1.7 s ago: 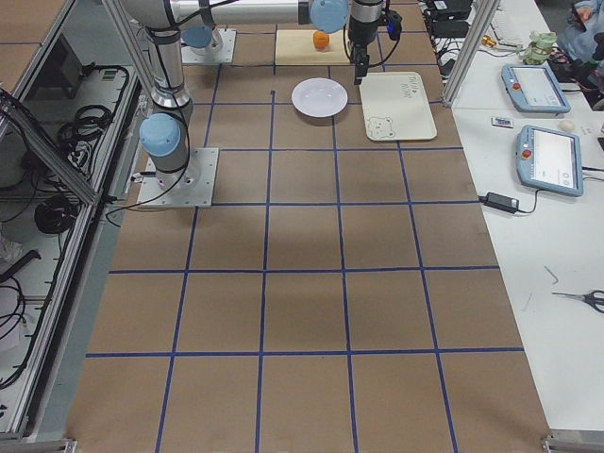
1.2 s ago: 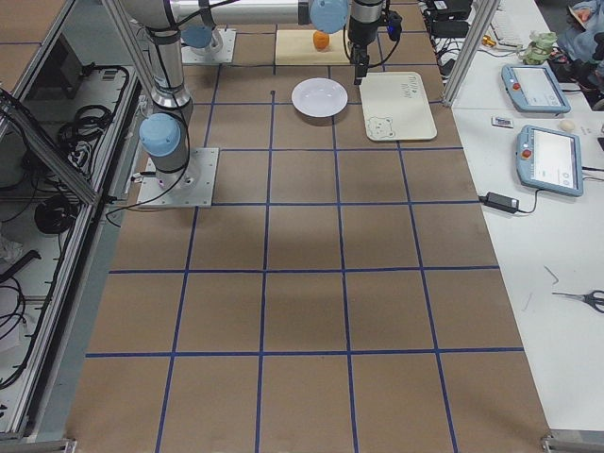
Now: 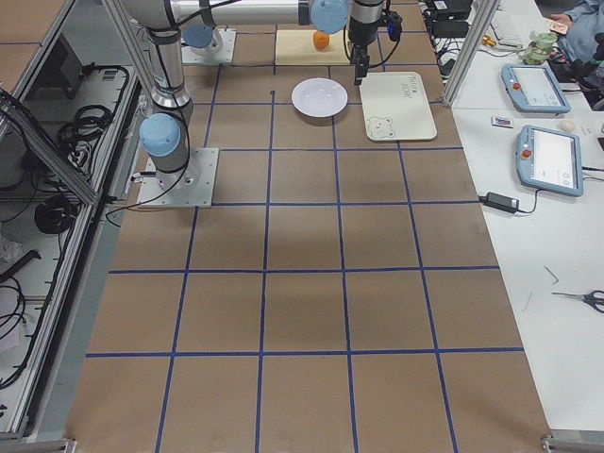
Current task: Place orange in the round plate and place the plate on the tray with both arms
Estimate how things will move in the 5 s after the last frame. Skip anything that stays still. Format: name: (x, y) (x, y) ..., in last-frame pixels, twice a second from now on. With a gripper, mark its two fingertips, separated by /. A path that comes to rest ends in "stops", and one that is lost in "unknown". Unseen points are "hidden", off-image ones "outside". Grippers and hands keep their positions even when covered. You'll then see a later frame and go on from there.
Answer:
orange: (321, 40) (321, 40) (321, 40) (321, 40) (321, 40) (321, 40) (322, 39) (327, 38) (333, 36) (329, 65) (324, 80)
robot's left gripper: outside outside outside outside/(325, 3) (320, 9)/(325, 20) (321, 23)/(326, 34) (321, 35)/(326, 46) (326, 35)/(331, 42) (334, 43)/(342, 49) (329, 67)/(338, 73) (323, 81)/(332, 87)

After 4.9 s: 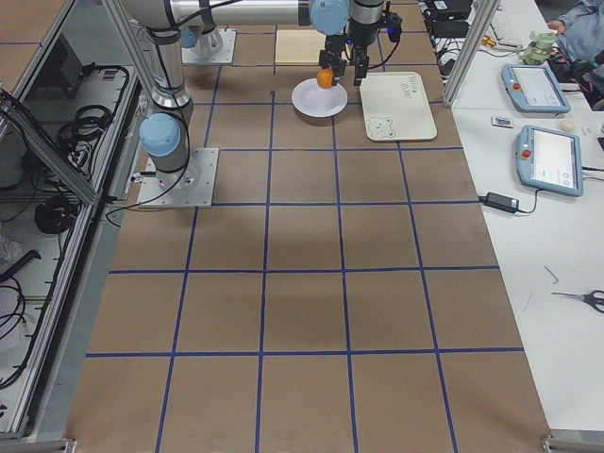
orange: (325, 78) (323, 86) (322, 93) hidden hidden hidden hidden hidden hidden hidden hidden
robot's left gripper: (324, 79)/(333, 85) (326, 77)/(339, 83) (341, 47)/(351, 55) outside/(353, 7) outside outside outside outside outside outside outside
robot's right gripper: (353, 66)/(357, 85) (353, 67)/(355, 87) (348, 67)/(349, 89) (338, 88)/(337, 111) (325, 102)/(324, 124) (324, 101)/(321, 122) (322, 100)/(320, 121) (320, 102)/(317, 122) (317, 105)/(315, 120) (317, 110)/(316, 114) (323, 105)/(322, 107)

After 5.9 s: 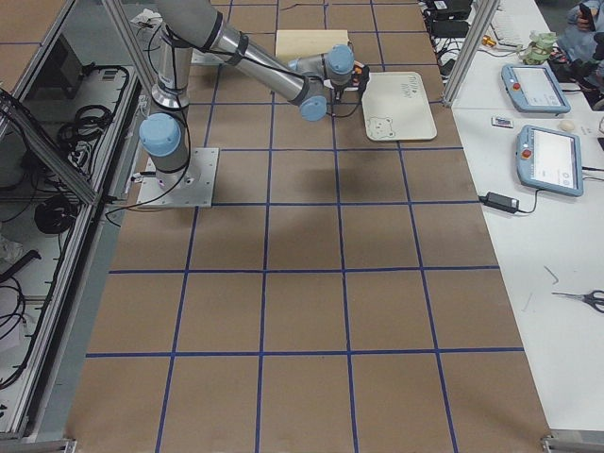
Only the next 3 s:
white round plate: (339, 79) (363, 87) (386, 95) (394, 98) stops
robot's right gripper: (343, 88)/(343, 89) (381, 89)/(381, 90) (389, 102)/(389, 104) (394, 110)/(392, 115) (402, 108)/(399, 128) (377, 75)/(375, 94) (351, 56)/(353, 74)

